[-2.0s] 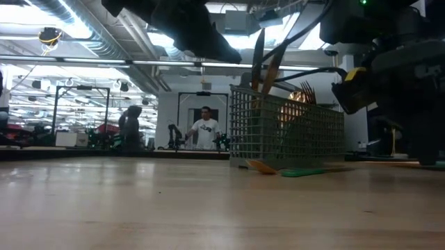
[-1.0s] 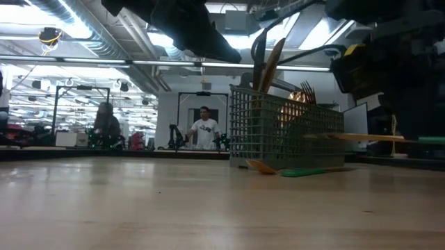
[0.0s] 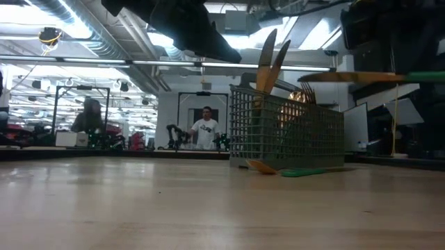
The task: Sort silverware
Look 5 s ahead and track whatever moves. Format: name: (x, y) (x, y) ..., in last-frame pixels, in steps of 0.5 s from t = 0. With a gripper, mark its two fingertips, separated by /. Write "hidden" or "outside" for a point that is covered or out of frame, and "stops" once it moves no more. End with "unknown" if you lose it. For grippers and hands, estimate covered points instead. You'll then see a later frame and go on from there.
green-handled gold knife: (399, 77) (374, 51) hidden hidden hidden (250, 31) (246, 58) (244, 66) (245, 72) (246, 85) (247, 99)
robot's left gripper: (239, 60)/(237, 57) (239, 59)/(237, 57) (239, 59)/(237, 57) (239, 59)/(237, 57) (240, 59)/(237, 57) (236, 63)/(234, 61) (234, 66)/(232, 64) (234, 67)/(231, 65) (234, 67)/(231, 65) (234, 67)/(231, 65) (271, 38)/(274, 30)
robot's right gripper: (409, 68)/(409, 73) (376, 42)/(376, 47) (342, 30)/(342, 34) outside outside (245, 25)/(246, 26) (246, 53)/(247, 54) (245, 64)/(245, 65) (246, 66)/(248, 66) (248, 54)/(250, 56) (270, 13)/(271, 16)

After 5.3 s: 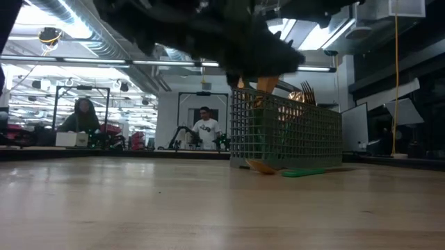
green-handled gold spoon: (285, 169) (285, 169) (286, 167) (286, 165) (295, 135) hidden (254, 50) (255, 52) (256, 71) (260, 92) (265, 106)
robot's left gripper: (297, 66)/(302, 58) (271, 150)/(272, 153) (255, 161)/(253, 169) (252, 167)/(251, 170) (264, 145)/(264, 146) (273, 10)/(273, 10) outside (236, 27)/(236, 27) (239, 45)/(239, 45) (244, 57)/(244, 57) (242, 63)/(246, 54)
robot's right gripper: (281, 8)/(281, 12) (293, 21)/(292, 26) (295, 21)/(294, 27) (298, 21)/(296, 27) (334, 17)/(330, 23) (364, 57)/(359, 61) (362, 76)/(357, 78) (360, 93)/(355, 95) stops

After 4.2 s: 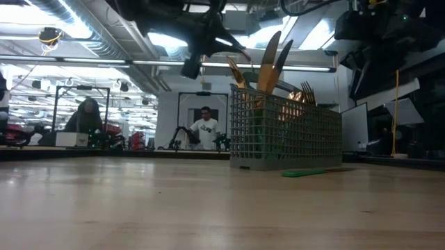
green-handled gold spoon: (257, 83) (262, 98) (267, 112) (272, 124) (272, 124) (270, 124) (268, 124) stops
green-handled gold knife: (321, 172) (321, 172) (321, 172) (321, 172) (321, 172) (321, 172) (317, 171) (312, 171) (327, 172) (340, 173) (345, 175)
robot's left gripper: (244, 50)/(244, 49) (243, 61)/(244, 58) (243, 61)/(247, 52) (249, 48)/(250, 41) (220, 31)/(220, 28) (194, 49)/(195, 46) (193, 55)/(194, 52) (194, 52)/(195, 50) stops
robot's right gripper: (359, 93)/(354, 95) (359, 93)/(354, 95) (360, 93)/(355, 95) (351, 114)/(344, 113) (340, 145)/(331, 144) (326, 153)/(317, 151) (314, 167)/(307, 163) (321, 173)/(312, 169) (335, 176)/(328, 175) (338, 176)/(336, 176) (339, 174)/(337, 175)

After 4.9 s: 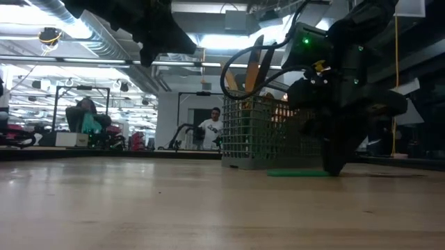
robot's left gripper: (194, 51)/(195, 49) (190, 39)/(191, 36) (185, 28)/(185, 25) (185, 29)/(185, 25) (185, 29)/(184, 26) (185, 30)/(184, 26) (184, 30)/(184, 27) (187, 44)/(187, 41) stops
robot's right gripper: (338, 175)/(336, 175) (335, 168)/(333, 169) (346, 161)/(343, 162) (354, 143)/(352, 145) (350, 150)/(337, 151) (355, 159)/(340, 159) (358, 176)/(344, 173) (352, 177)/(346, 175) (351, 176)/(347, 176) (344, 169)/(340, 169) (340, 165)/(337, 165)

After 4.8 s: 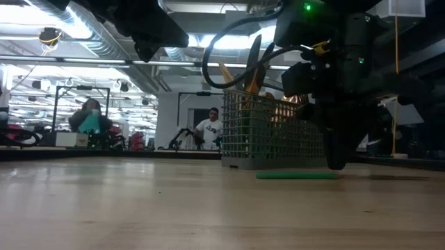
green-handled gold knife: (341, 176) (341, 176) (341, 176) (341, 176) (341, 176) (341, 176) (340, 177) (332, 176) (324, 176) (327, 176) (329, 176)
robot's left gripper: (187, 44)/(187, 41) (187, 45)/(186, 42) (187, 45)/(186, 42) (187, 45)/(186, 42) (187, 45)/(186, 42) (186, 46)/(186, 43) (187, 45)/(186, 43) (187, 45)/(187, 42) (187, 45)/(186, 42) (188, 45)/(188, 42) (219, 52)/(219, 49)
robot's right gripper: (339, 166)/(336, 165) (347, 165)/(343, 166) (337, 163)/(327, 163) (345, 173)/(334, 172) (341, 172)/(333, 172) (343, 180)/(335, 179) (334, 180)/(331, 179) (329, 178)/(326, 178) (317, 168)/(315, 168) (323, 169)/(321, 169) (323, 150)/(322, 150)

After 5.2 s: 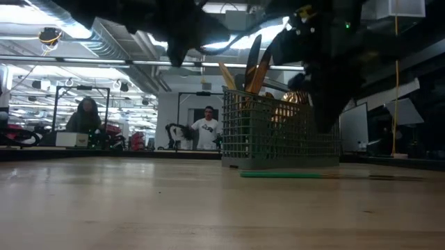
green-handled gold knife: (330, 176) (330, 176) (330, 176) (330, 176) (330, 176) (330, 176) (330, 176) (331, 176) (329, 176) (318, 176) (316, 176)
robot's left gripper: (228, 39)/(228, 36) (265, 39)/(265, 36) (300, 55)/(304, 51) (342, 106)/(350, 105) (317, 148)/(323, 149) (316, 166)/(322, 168) (301, 180)/(306, 182) (298, 187)/(300, 188) (297, 182)/(298, 183) (289, 178)/(291, 178) (290, 179)/(292, 178)
robot's right gripper: (325, 130)/(324, 130) (365, 89)/(364, 89) (388, 54)/(387, 54) (382, 48)/(381, 48) (378, 47)/(377, 47) (378, 47)/(377, 47) (378, 47)/(377, 47) (376, 47)/(375, 47) (376, 47)/(375, 47) (376, 86)/(376, 86) (371, 123)/(370, 123)

